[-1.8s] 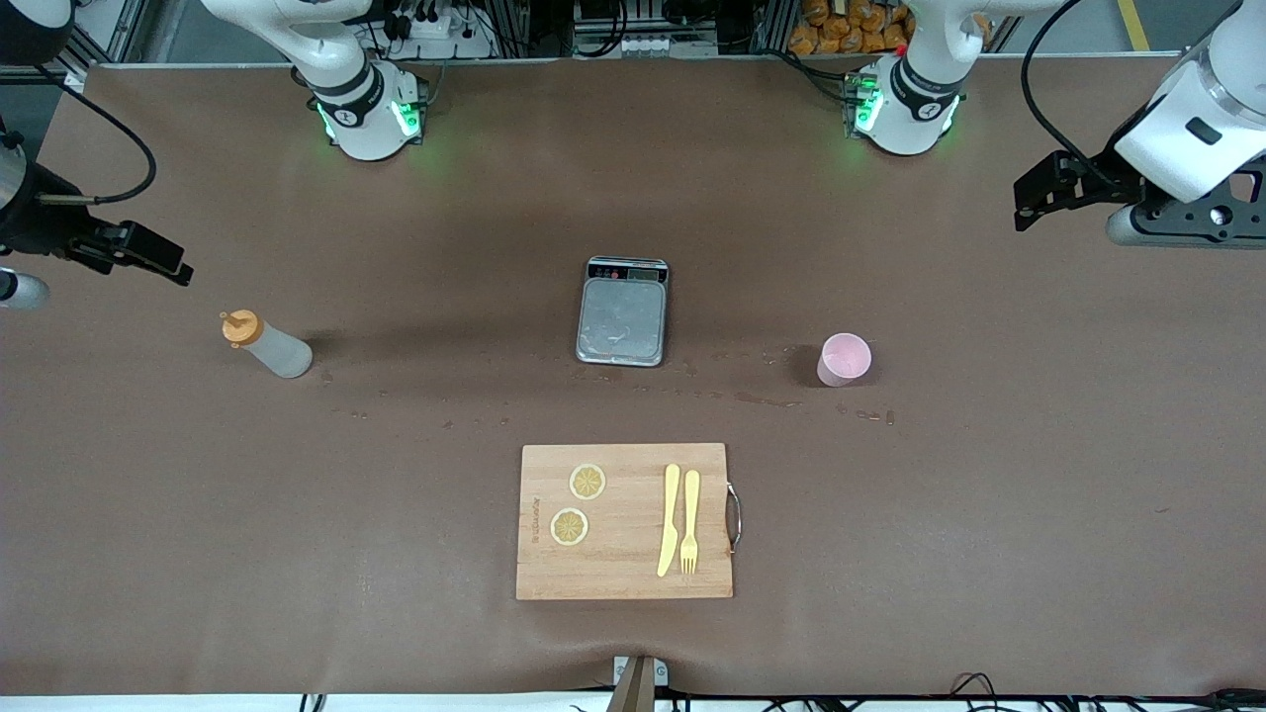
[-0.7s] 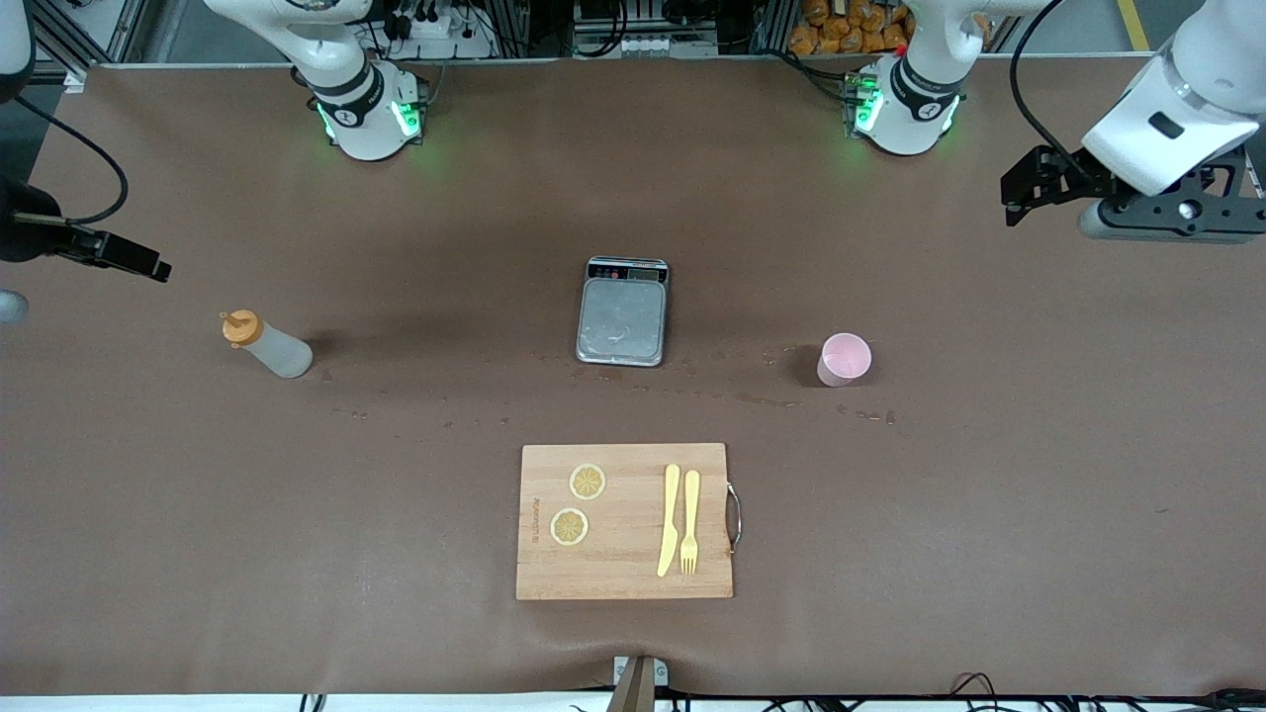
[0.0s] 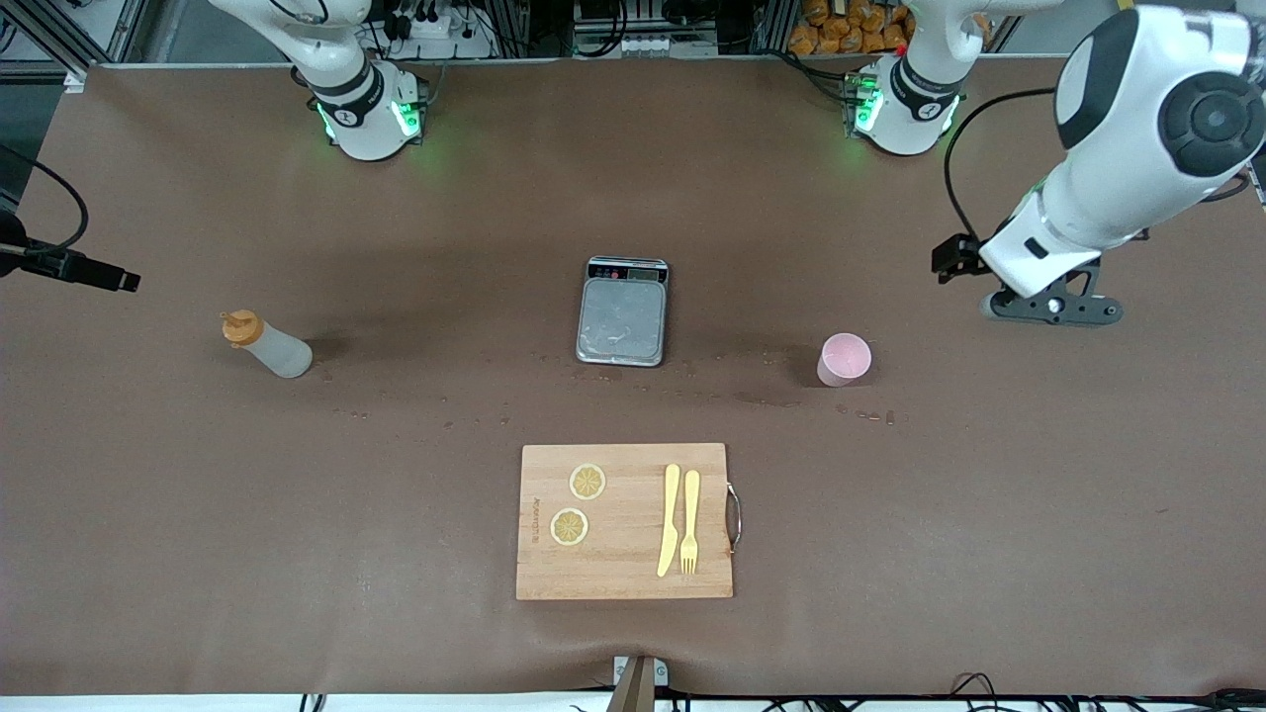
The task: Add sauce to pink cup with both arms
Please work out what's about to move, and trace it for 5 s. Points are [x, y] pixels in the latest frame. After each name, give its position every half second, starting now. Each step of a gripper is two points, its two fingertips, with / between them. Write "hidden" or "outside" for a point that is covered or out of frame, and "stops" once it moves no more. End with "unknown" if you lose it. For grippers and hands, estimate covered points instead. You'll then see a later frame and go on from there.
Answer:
pink cup: [845, 360] [845, 360] [844, 360] [843, 360] [837, 360] [804, 359] [771, 359] [728, 353] [662, 338] [628, 331] [622, 316]
robot's left gripper: [944, 277]/[1015, 281] [886, 328]/[943, 331] [860, 356]/[913, 359] [839, 358]/[887, 362] [848, 360]/[860, 361] [855, 370]/[857, 370] [824, 374]/[826, 374] [745, 348]/[747, 348] [678, 332]/[680, 332] [645, 328]/[647, 328] [642, 309]/[644, 309]
robot's right gripper: [72, 264]/[135, 282] [51, 255]/[110, 272] [50, 252]/[89, 282] [68, 252]/[93, 298] [106, 269]/[116, 317] [145, 283]/[150, 332] [184, 299]/[185, 348] [212, 309]/[212, 358] [232, 313]/[232, 362] [255, 320]/[257, 368] [273, 321]/[278, 368]

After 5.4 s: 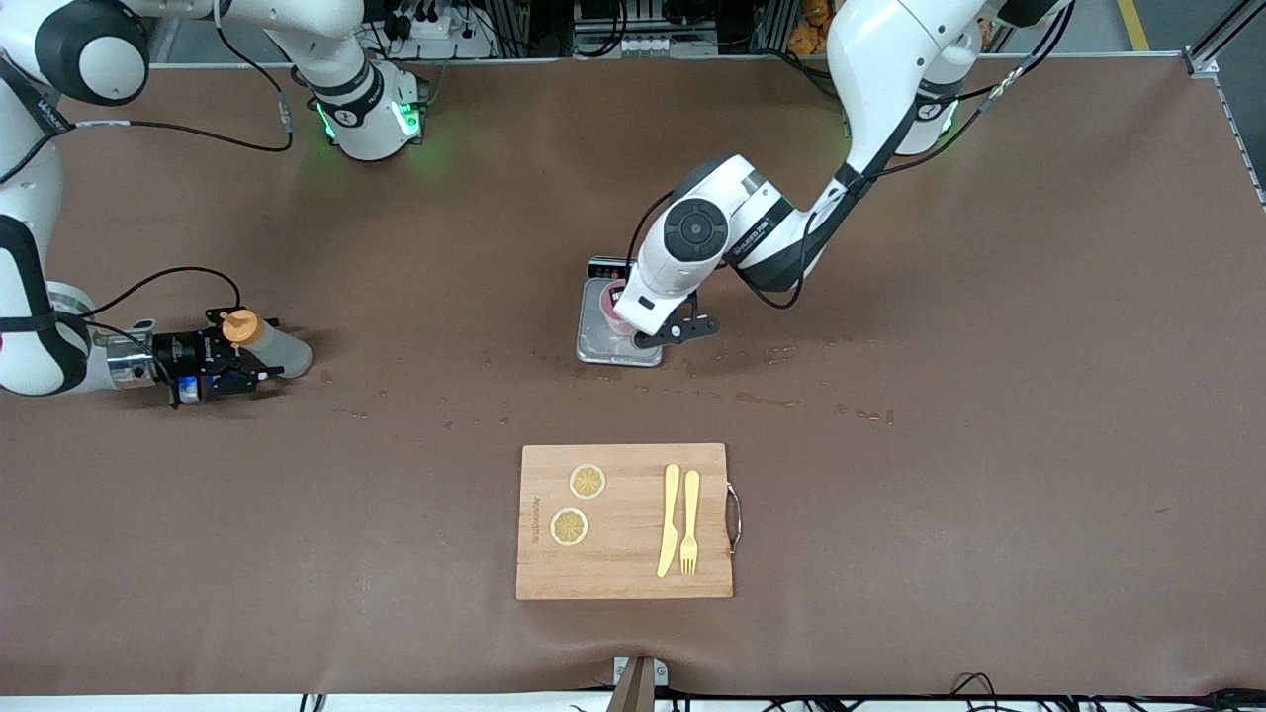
sauce bottle with orange cap: [271, 346] [271, 344] [263, 354] [258, 363] [270, 374] [291, 375] [323, 368] [370, 354] [424, 341] [488, 324] [519, 311]
robot's left gripper: [639, 303]/[646, 302] [636, 318]/[677, 309] [691, 331]/[749, 321] [753, 344]/[818, 338] [852, 317]/[924, 316] [998, 277]/[1077, 282] [1045, 242]/[1127, 247] [1069, 230]/[1155, 231] [1076, 232]/[1163, 231] [1081, 243]/[1167, 242] [1076, 248]/[1161, 246]
robot's right gripper: [277, 323]/[282, 366] [283, 333]/[285, 357] [275, 342]/[278, 366] [266, 350]/[268, 377] [280, 362]/[284, 392] [295, 361]/[300, 393] [322, 354]/[327, 387] [354, 340]/[358, 374] [402, 326]/[403, 359] [461, 306]/[458, 338] [490, 290]/[485, 322]

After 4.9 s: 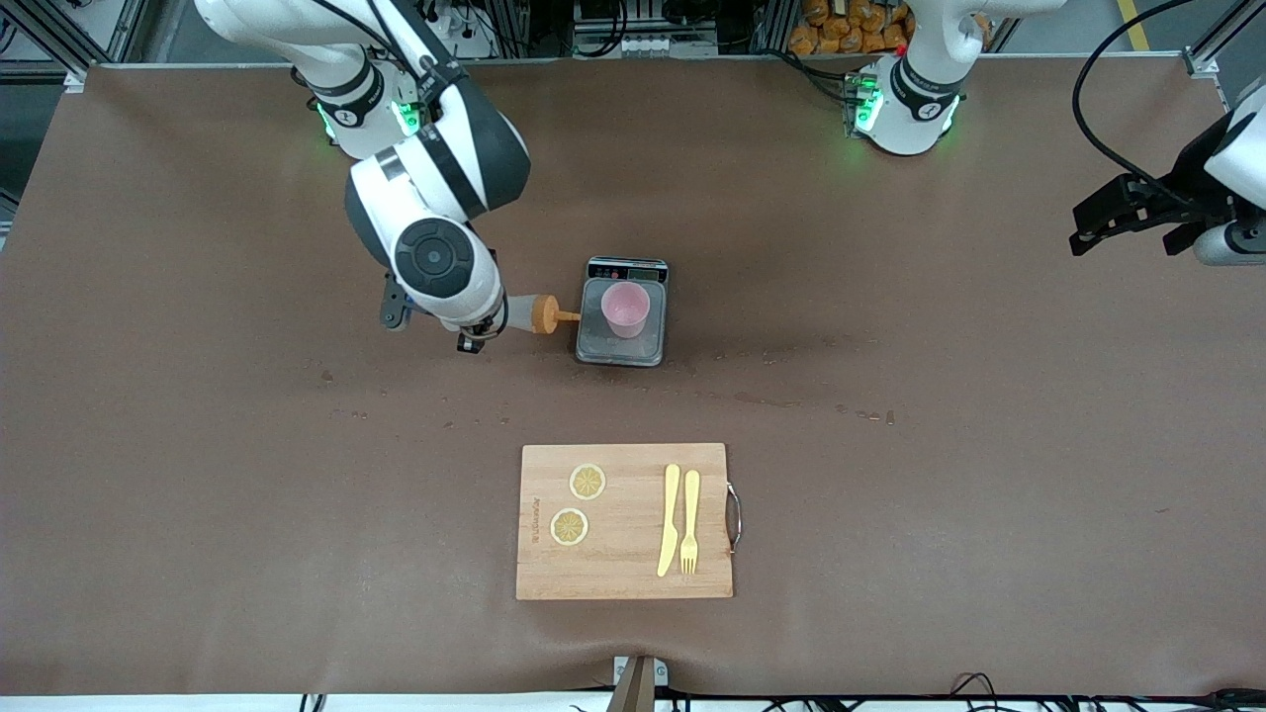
sauce bottle with orange cap: [516, 312] [535, 302] [547, 298] [554, 295] [556, 295] [550, 299] [504, 301] [424, 319] [320, 331] [265, 326] [239, 326]
robot's right gripper: [487, 293]/[481, 324] [501, 276]/[494, 306] [498, 267]/[491, 297] [507, 264]/[501, 291] [510, 267]/[504, 291] [505, 271]/[499, 295] [472, 278]/[468, 305] [401, 300]/[401, 328] [319, 313]/[324, 344] [262, 309]/[271, 341] [243, 311]/[252, 339]

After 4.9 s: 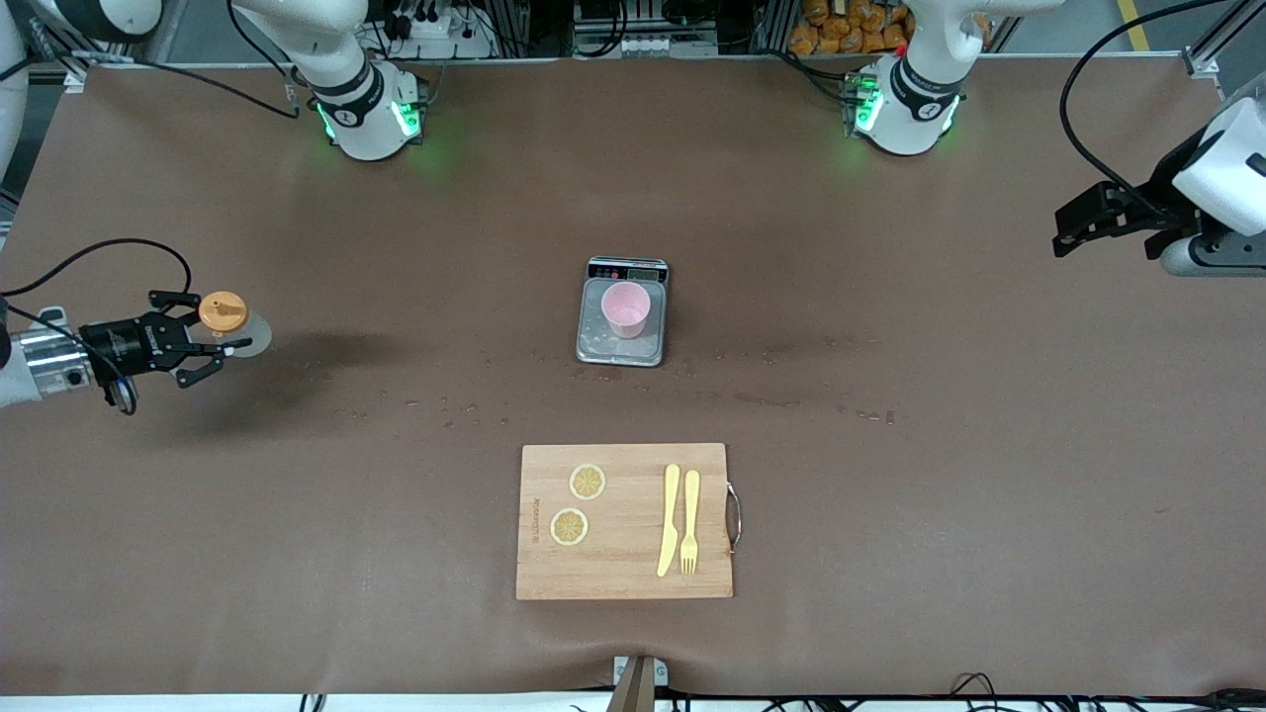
sauce bottle with orange cap: [235, 324] [262, 334] [276, 338] stops
robot's right gripper: [241, 310]/[251, 338] [269, 320]/[278, 347] [284, 326]/[291, 351] [279, 323]/[289, 363] [235, 333]/[245, 378] [176, 327]/[193, 372] [166, 328]/[198, 371] [174, 318]/[217, 356] [197, 302]/[249, 334] [157, 266]/[223, 281] [110, 260]/[184, 263]

